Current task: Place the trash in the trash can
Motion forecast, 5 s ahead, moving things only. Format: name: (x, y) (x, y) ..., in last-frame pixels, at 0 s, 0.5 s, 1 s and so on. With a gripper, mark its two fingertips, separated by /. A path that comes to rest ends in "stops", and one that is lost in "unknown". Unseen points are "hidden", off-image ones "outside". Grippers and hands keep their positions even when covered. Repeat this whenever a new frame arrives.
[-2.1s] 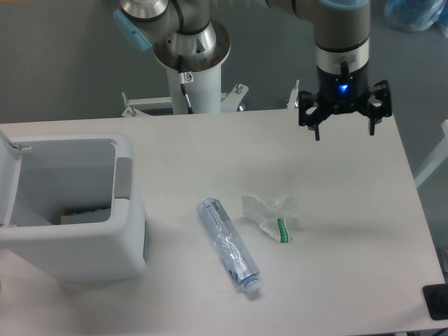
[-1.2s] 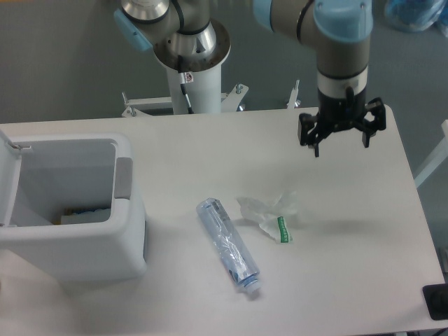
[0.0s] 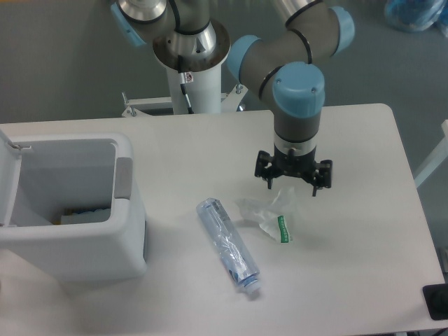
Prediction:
crumpled white plastic wrapper: (271, 216) (271, 216) (271, 216) (273, 209) (277, 196) (281, 184) (243, 139) (165, 94) (111, 104) (67, 117) (61, 143)
gripper: (311, 193)/(271, 185) (297, 195)/(263, 178) (289, 206)/(262, 193) (273, 197)/(273, 197) (280, 194)/(280, 194) (289, 154)/(289, 154) (243, 111)/(243, 111) (180, 70)/(180, 70) (107, 79)/(107, 79) (91, 100)/(91, 100) (83, 126)/(83, 126)

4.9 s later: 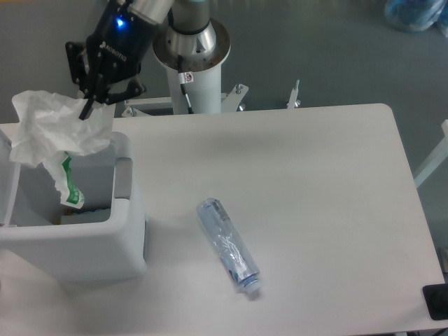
crumpled white plastic wrapper: (61, 136) (59, 165) (81, 199) (76, 200) stops
gripper: (85, 120)/(85, 120) (82, 149)/(82, 149) (113, 159)/(70, 132) (154, 146)/(105, 125) (326, 138)/(276, 135) (364, 149)/(318, 151) (360, 190)/(320, 204) (331, 234)/(297, 254) (303, 268)/(269, 287) (284, 282)/(249, 299) (280, 284)/(246, 300)

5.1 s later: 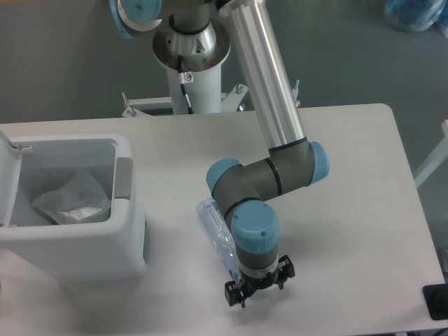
clear plastic bottle: (228, 245) (228, 246) (228, 245) (229, 245) (241, 236) (262, 220) (199, 195) (136, 169) (75, 184) (53, 190) (59, 202)
gripper: (280, 285)/(245, 301) (275, 289)/(248, 301) (265, 291)/(246, 299) (260, 292)/(248, 298) (273, 293)/(261, 298) (310, 264)/(296, 270) (237, 226)/(218, 228) (146, 186)/(123, 186) (53, 222)/(32, 219) (29, 235)/(10, 232) (46, 234)/outside

